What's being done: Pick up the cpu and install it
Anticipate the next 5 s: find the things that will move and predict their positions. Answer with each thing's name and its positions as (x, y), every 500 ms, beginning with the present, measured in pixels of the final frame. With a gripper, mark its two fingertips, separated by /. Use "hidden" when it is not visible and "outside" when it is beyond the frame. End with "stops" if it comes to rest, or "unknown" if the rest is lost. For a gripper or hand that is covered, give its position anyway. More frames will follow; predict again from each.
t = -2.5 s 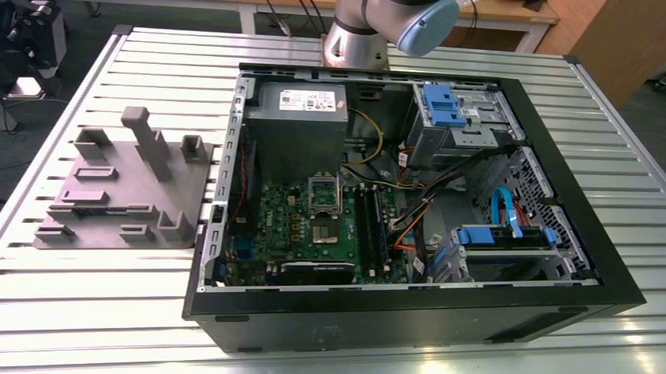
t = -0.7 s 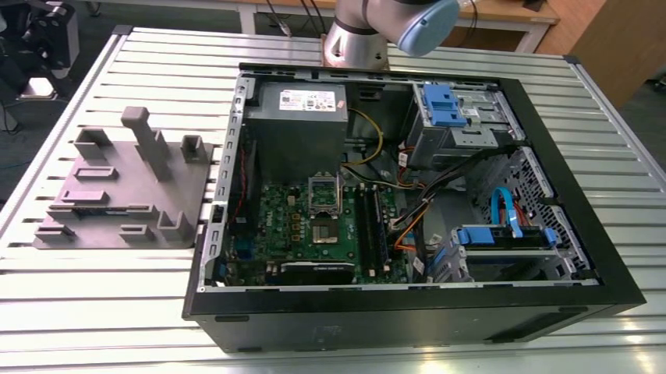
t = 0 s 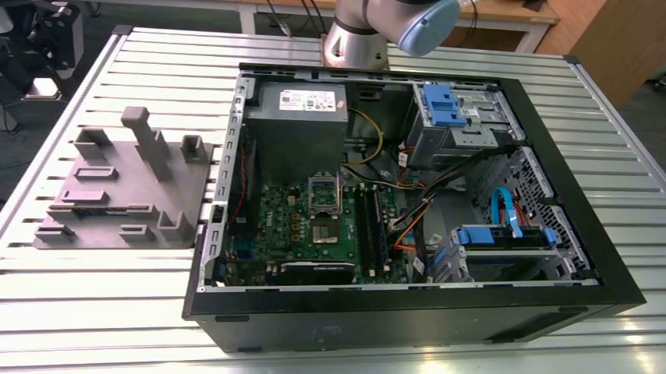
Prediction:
square silver CPU: (44, 88) (46, 88) (49, 88) (51, 88) (52, 88) (53, 88) (57, 89) (62, 89) (68, 89) stops
gripper: (73, 100)/(37, 99) (76, 100)/(40, 99) (78, 100)/(42, 99) (80, 100)/(44, 99) (81, 100)/(45, 99) (82, 100)/(46, 99) (83, 100)/(47, 99) (98, 100)/(62, 99) stops

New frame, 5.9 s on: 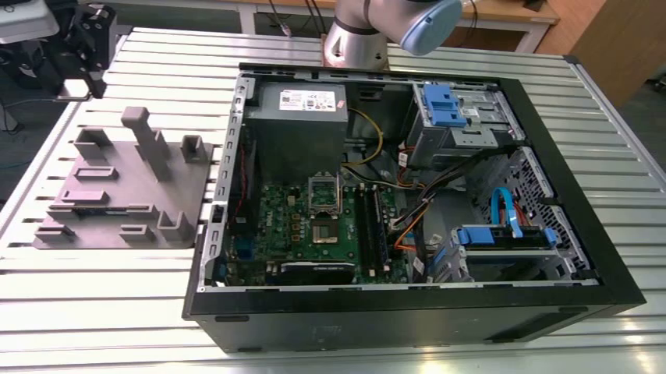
square silver CPU: (75, 89) (76, 89) (78, 89) (79, 89) (81, 90) (84, 90) (86, 90) (85, 93) stops
gripper: (103, 101)/(67, 99) (104, 101)/(68, 100) (105, 101)/(69, 100) (106, 101)/(71, 100) (107, 101)/(71, 100) (109, 101)/(74, 100) (113, 101)/(77, 100) (113, 102)/(77, 101) (111, 105)/(75, 104) stops

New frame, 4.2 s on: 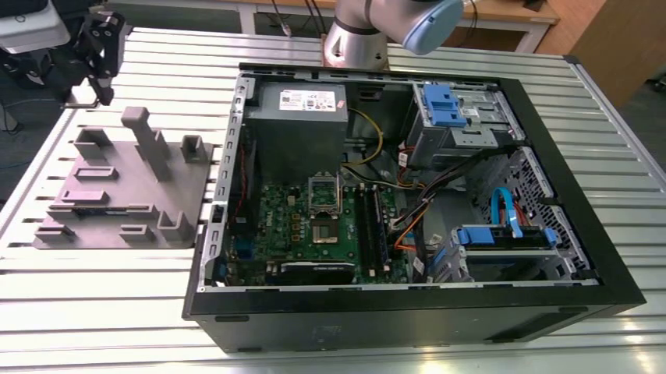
square silver CPU: (83, 97) (85, 97) (89, 98) (94, 98) (99, 98) (101, 98) (103, 99) (105, 99) stops
gripper: (110, 107)/(74, 106) (112, 108)/(75, 107) (116, 108)/(80, 107) (121, 108)/(85, 107) (125, 108)/(89, 107) (128, 108)/(92, 107) (128, 108)/(92, 107) (131, 108)/(95, 107) (132, 108)/(96, 107) stops

